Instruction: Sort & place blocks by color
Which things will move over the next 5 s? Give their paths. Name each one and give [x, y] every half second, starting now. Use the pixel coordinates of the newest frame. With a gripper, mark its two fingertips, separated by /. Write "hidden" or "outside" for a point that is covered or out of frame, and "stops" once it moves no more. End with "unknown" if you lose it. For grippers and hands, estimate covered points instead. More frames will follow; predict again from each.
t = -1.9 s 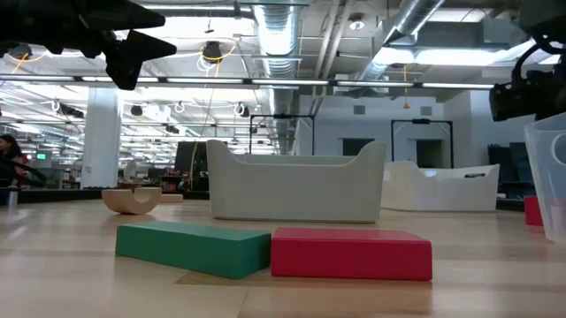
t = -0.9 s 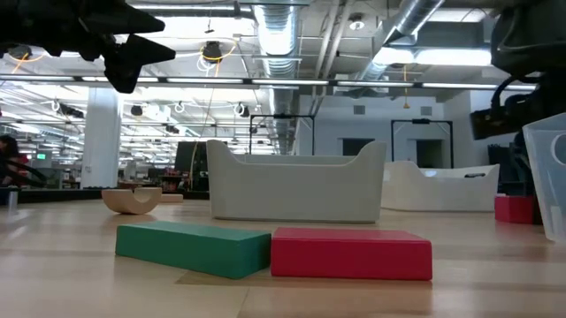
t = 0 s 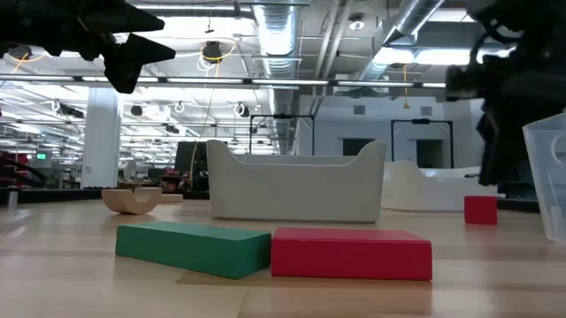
small red cube block: [480, 210] [480, 210] [506, 154] [544, 69] hidden hidden hidden hidden hidden hidden hidden
clear plastic bin: [550, 177] [550, 177] [550, 177] [550, 177] [550, 168] [552, 147] [557, 170] stops
robot's left gripper: [174, 52]/[164, 27] [174, 52]/[164, 27] [174, 52]/[164, 27] [173, 57]/[163, 32] [173, 57]/[164, 32] [173, 58]/[164, 33] [172, 71]/[163, 47] [174, 122]/[176, 106] [157, 165]/[165, 157] [166, 162]/[176, 162] [152, 184]/[162, 189]
robot's right gripper: [490, 186]/[484, 186] [474, 213]/[468, 205] [477, 210]/[473, 207] outside/[545, 84] outside outside outside/[485, 16] outside outside outside/[320, 1] outside/[320, 6]

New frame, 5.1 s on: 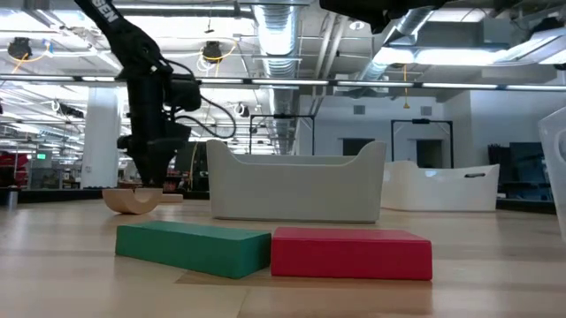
flat natural wood block: [161, 198] [161, 198] [172, 197] [200, 107] [206, 49] [197, 44] [192, 50] [197, 70] [245, 72] [297, 91] [370, 129]
robot's left gripper: [147, 184]/[159, 189] [134, 204]/[144, 209] [160, 198]/[163, 199] [229, 78]/[228, 69] [213, 52]/[210, 42] [207, 46]/[203, 35] [202, 47]/[197, 35] [194, 73]/[184, 49] [190, 101]/[183, 78] stops
robot's right gripper: outside/[320, 6] outside/[320, 6] [320, 15]/[320, 23] [319, 12]/[319, 23] [263, 18]/[272, 50] [191, 0]/[204, 41] [184, 3]/[187, 20] [188, 34]/[191, 47] [229, 56]/[234, 65] [271, 58]/[276, 67] [362, 110]/[372, 114]

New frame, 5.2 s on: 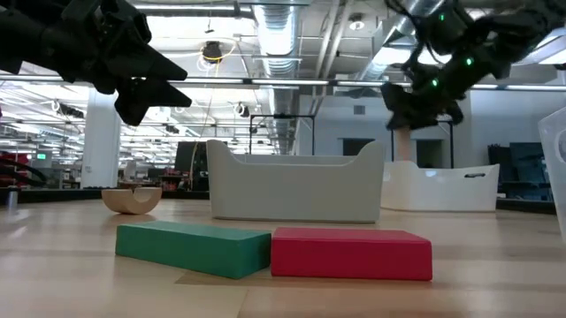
robot's left gripper: [192, 101]/[187, 79] [191, 104]/[189, 81] [194, 101]/[193, 84] [207, 89]/[207, 71] [230, 97]/[226, 77] [220, 60]/[210, 27] [36, 130]/[13, 104] outside outside outside outside
robot's right gripper: [386, 127]/[395, 128] [390, 162]/[406, 164] [378, 109]/[390, 116] [371, 13]/[374, 24] [354, 21]/[359, 31] [335, 10]/[339, 19] outside outside outside outside outside

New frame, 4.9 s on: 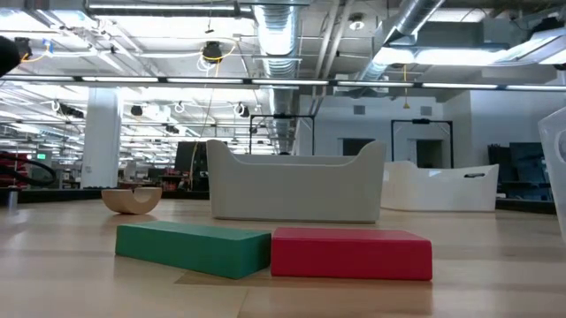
red triangular block: hidden hidden hidden hidden [18, 14] [94, 36] [167, 26] hidden hidden [533, 3] hidden
robot's left gripper: outside outside outside outside outside [131, 39]/[127, 31] [179, 13]/[173, 1] outside outside outside outside

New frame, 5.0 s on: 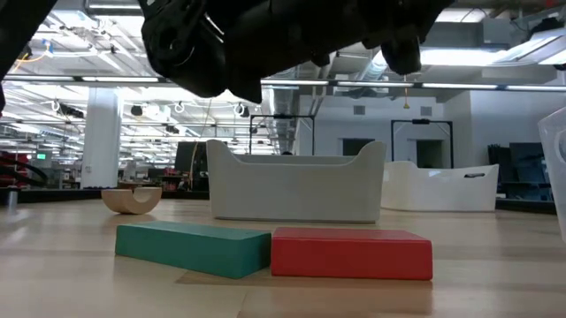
robot's left gripper: outside outside outside outside outside outside [319, 52]/[320, 43] [276, 129]/[286, 123] [265, 140]/[275, 136] [276, 171]/[283, 169] [284, 183]/[284, 184]

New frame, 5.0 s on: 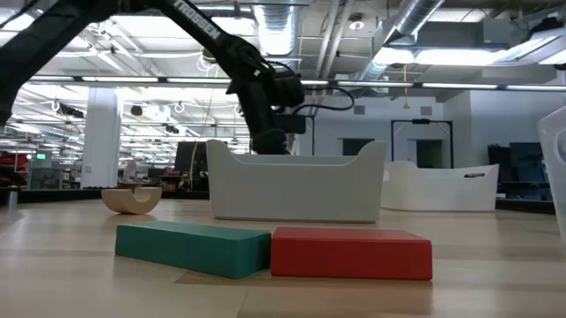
robot's left gripper: [284, 183]/[284, 184] [284, 194]/[276, 199] [289, 193]/[282, 193] [289, 194]/[281, 196] [290, 189]/[279, 191] [294, 182]/[283, 183] [278, 133]/[273, 125] [259, 74]/[259, 73] [226, 52]/[226, 52] [222, 65]/[222, 65] [222, 63]/[222, 63]
robot's right gripper: outside outside/[395, 1] outside outside outside outside [391, 2]/[396, 9] [358, 89]/[365, 91] [300, 126]/[307, 131] [277, 179]/[290, 179] [288, 188]/[300, 189]

